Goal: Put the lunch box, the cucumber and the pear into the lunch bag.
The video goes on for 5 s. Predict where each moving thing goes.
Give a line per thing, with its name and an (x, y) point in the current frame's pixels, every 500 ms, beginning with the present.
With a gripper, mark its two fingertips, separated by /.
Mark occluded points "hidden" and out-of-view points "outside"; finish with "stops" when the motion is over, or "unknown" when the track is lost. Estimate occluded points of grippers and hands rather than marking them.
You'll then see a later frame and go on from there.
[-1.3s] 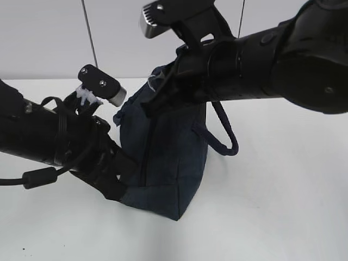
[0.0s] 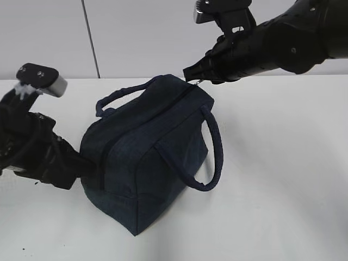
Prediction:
dark blue lunch bag: (146, 152) (146, 152) (146, 152) (145, 153) (145, 153) (143, 148) (140, 141) (137, 134) stops
robot's left gripper: (87, 165)/(93, 169) (71, 69)/(86, 79) (143, 72)/(155, 77) (152, 73)/(164, 79) (161, 100)/(162, 100) (159, 85)/(159, 85) (154, 82)/(154, 82) (138, 85)/(157, 93) (58, 64)/(82, 73) outside outside
robot's right gripper: (205, 72)/(205, 72) (205, 72)/(205, 72) (205, 72)/(205, 72) (205, 72)/(205, 72) (204, 73)/(205, 73) (217, 84)/(217, 84) (217, 99)/(217, 99) (217, 86)/(243, 81) (239, 106)/(270, 97) (297, 181)/(330, 164) outside

